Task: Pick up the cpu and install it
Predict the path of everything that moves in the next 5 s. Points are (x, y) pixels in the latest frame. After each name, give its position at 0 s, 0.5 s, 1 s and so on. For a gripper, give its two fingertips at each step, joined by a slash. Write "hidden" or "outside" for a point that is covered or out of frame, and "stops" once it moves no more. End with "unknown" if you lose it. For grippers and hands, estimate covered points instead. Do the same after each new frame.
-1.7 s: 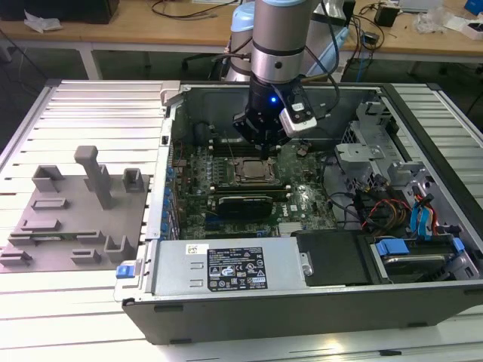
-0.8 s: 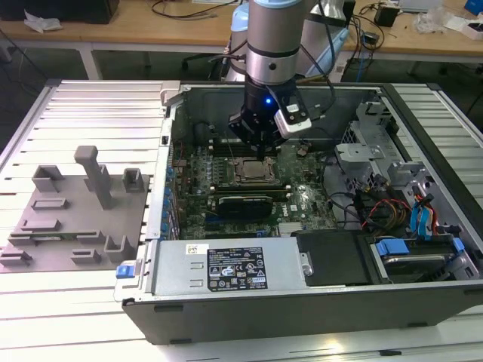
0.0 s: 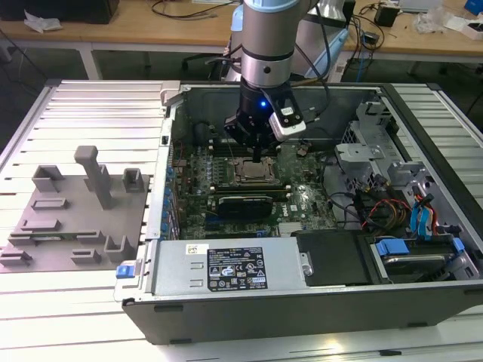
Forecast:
gripper: (256, 161)/(256, 161) (256, 161)/(256, 161) (256, 161)/(256, 161) (256, 159)/(256, 159) (257, 157)/(256, 157) (254, 157)/(253, 157) (249, 157)/(249, 157) (243, 157)/(243, 157) (234, 157)/(233, 157) (229, 157)/(229, 157) (227, 157)/(227, 157)

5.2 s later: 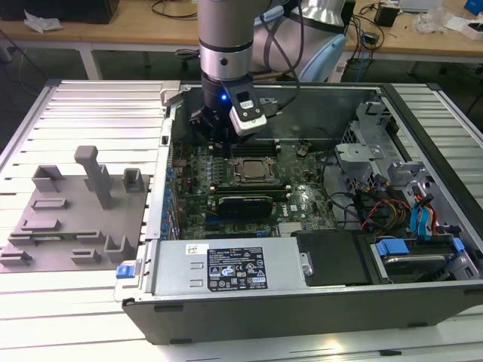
thin metal CPU socket lever: (229, 146) (229, 146) (229, 146) (229, 146) (229, 146) (229, 146) (232, 147) (239, 148) (245, 149) (249, 151) (250, 151)
gripper: (226, 157)/(226, 157) (221, 156)/(221, 156) (220, 152)/(219, 152) (219, 150)/(219, 150) (218, 146)/(218, 146) (218, 141)/(217, 141) (219, 140)/(218, 140) (227, 140)/(226, 140) (234, 140)/(234, 140) stops

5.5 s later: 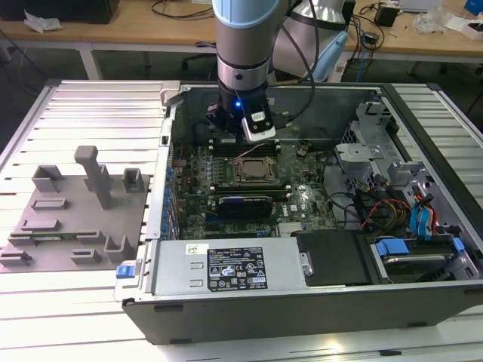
gripper: (241, 145)/(240, 145) (242, 146)/(242, 146) (244, 148)/(244, 148) (248, 149)/(248, 149) stops

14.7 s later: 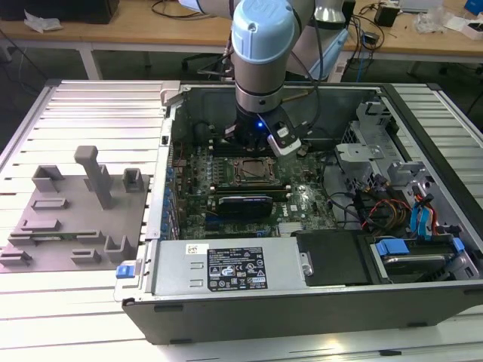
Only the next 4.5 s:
gripper: (255, 156)/(255, 156) (256, 156)/(255, 156) (256, 156)/(256, 156) (256, 154)/(256, 154) (257, 154)/(256, 154) (257, 161)/(257, 161) (258, 169)/(258, 169) (257, 163)/(257, 163) stops

